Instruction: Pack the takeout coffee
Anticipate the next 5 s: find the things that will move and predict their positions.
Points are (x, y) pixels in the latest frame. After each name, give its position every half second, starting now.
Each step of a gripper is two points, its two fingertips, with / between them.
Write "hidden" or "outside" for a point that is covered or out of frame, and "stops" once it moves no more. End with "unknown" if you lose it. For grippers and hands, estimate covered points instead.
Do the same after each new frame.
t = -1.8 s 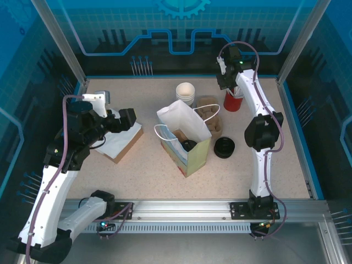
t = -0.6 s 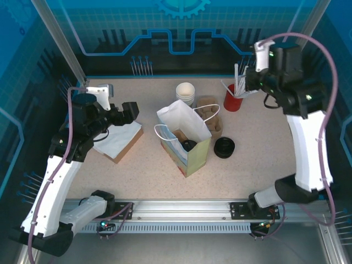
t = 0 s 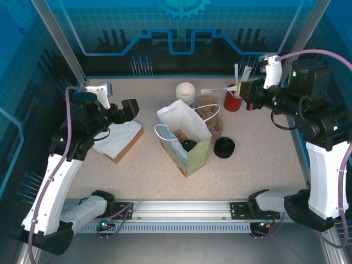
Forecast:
white wrapped straw: (223, 90) (200, 106) (184, 120) (177, 130) hidden hidden hidden hidden hidden hidden hidden
robot's left gripper: (115, 105)/(135, 102) (116, 106)/(136, 102) (116, 107)/(136, 103) (116, 108)/(135, 104) (116, 112)/(136, 107) (115, 120)/(134, 113) (126, 123)/(145, 120) (129, 126)/(146, 125) (131, 127)/(144, 127) (135, 127)/(141, 127) (137, 124)/(139, 124)
robot's right gripper: (239, 85)/(240, 85) (215, 100)/(215, 100) (187, 111)/(187, 111) (174, 119)/(178, 116) (183, 106)/(193, 99) (214, 110)/(232, 104) (225, 111)/(246, 109) (225, 113)/(246, 112) stops

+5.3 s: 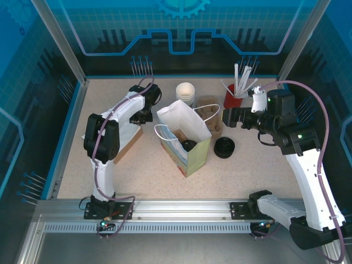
white paper napkin: (112, 132) (120, 122) (140, 97) (150, 81) (154, 81) (160, 81) (172, 81) (177, 97) (182, 113) (186, 127) (186, 130)
robot's left gripper: (137, 123)/(138, 123) (124, 104)/(124, 104) (128, 69)/(128, 69) (146, 52)/(146, 52) (150, 53)/(150, 53) (147, 53)/(150, 52) (113, 59)/(133, 62) (107, 91)/(130, 90) (106, 95)/(128, 94) (108, 95)/(130, 94) (109, 96)/(131, 95)
robot's right gripper: (225, 113)/(244, 112) (221, 111)/(240, 109) (205, 94)/(221, 82) (163, 83)/(180, 65) (154, 80)/(167, 66) (164, 72)/(164, 72) (193, 77)/(193, 77) (202, 104)/(202, 104) (195, 111)/(195, 111) (187, 120)/(187, 120) (179, 129)/(179, 129)

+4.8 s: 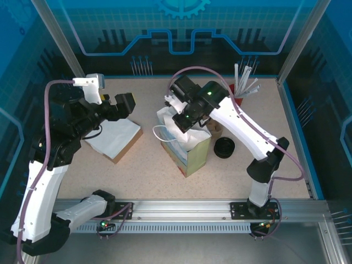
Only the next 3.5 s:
robot's left gripper: (109, 96)/(131, 95) (110, 98)/(132, 97) (111, 99)/(133, 98) (97, 117)/(117, 108) (97, 130)/(117, 122) (107, 131)/(126, 127) (112, 127)/(130, 126) (114, 124)/(132, 123)
robot's right gripper: (181, 125)/(181, 125) (175, 131)/(180, 127) (185, 116)/(197, 108) (228, 115)/(251, 110) (239, 136)/(260, 136) (235, 132)/(254, 133) (227, 126)/(245, 123) (227, 125)/(245, 123)

